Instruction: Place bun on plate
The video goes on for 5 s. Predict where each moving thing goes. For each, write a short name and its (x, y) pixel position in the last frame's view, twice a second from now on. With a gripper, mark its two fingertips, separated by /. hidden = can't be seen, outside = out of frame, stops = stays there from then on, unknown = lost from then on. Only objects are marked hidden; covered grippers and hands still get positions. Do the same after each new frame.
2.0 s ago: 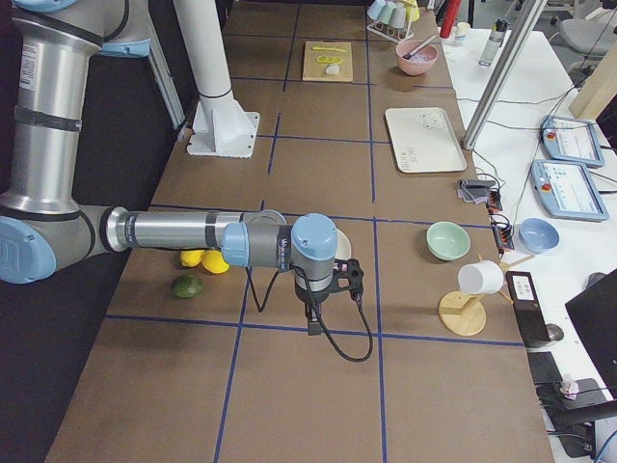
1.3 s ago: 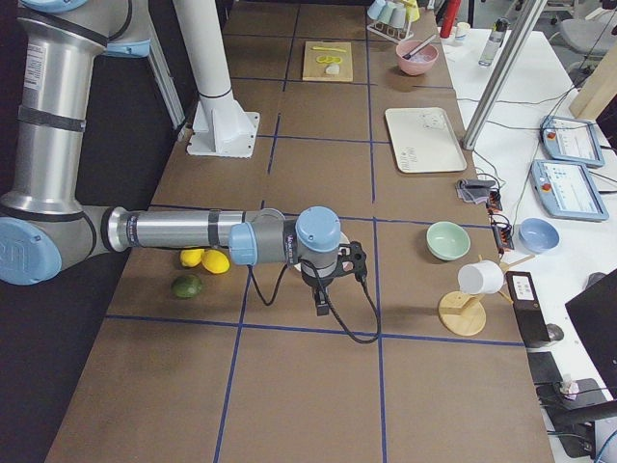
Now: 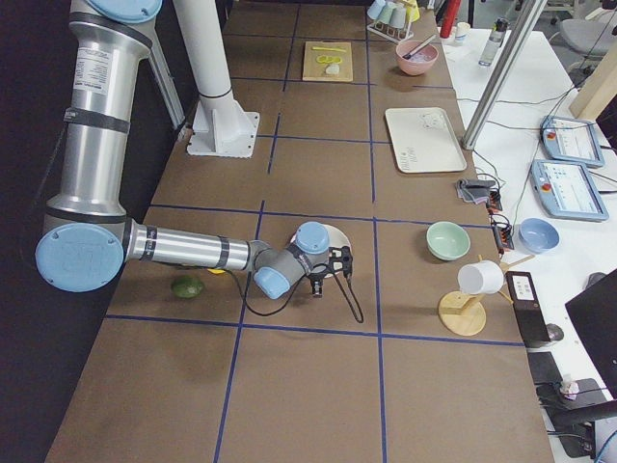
round cream plate: (321, 251) (320, 242) (332, 198) (333, 171) (330, 149) (328, 133) stops
left gripper: (317, 296)/(317, 287) (324, 278)/(324, 270) (336, 229)/(336, 222) (334, 198)/(334, 191) (327, 172)/(327, 166) (323, 155)/(323, 150) (330, 168)/(332, 163) (346, 188)/(349, 183) (364, 219)/(367, 215) (354, 281)/(355, 275) (330, 307)/(331, 301)

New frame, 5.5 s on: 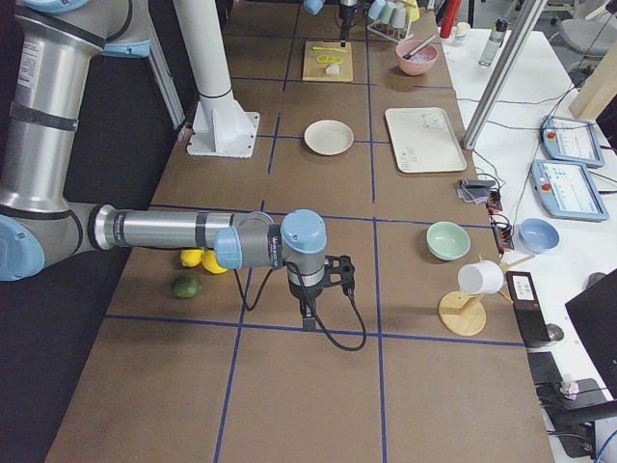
small white bun: (333, 69) (333, 69) (333, 69) (333, 69) (330, 82) (328, 95) (325, 109) (324, 129) (324, 136) stops
right gripper: (342, 47)/(343, 43) (339, 55)/(340, 51) (337, 62)/(337, 58) (334, 70)/(334, 66) (332, 83)/(332, 79) (330, 96)/(330, 92) (328, 109)/(328, 105) (327, 130)/(327, 125) (328, 120)/(328, 115) (330, 97)/(331, 92) (332, 79)/(333, 74)

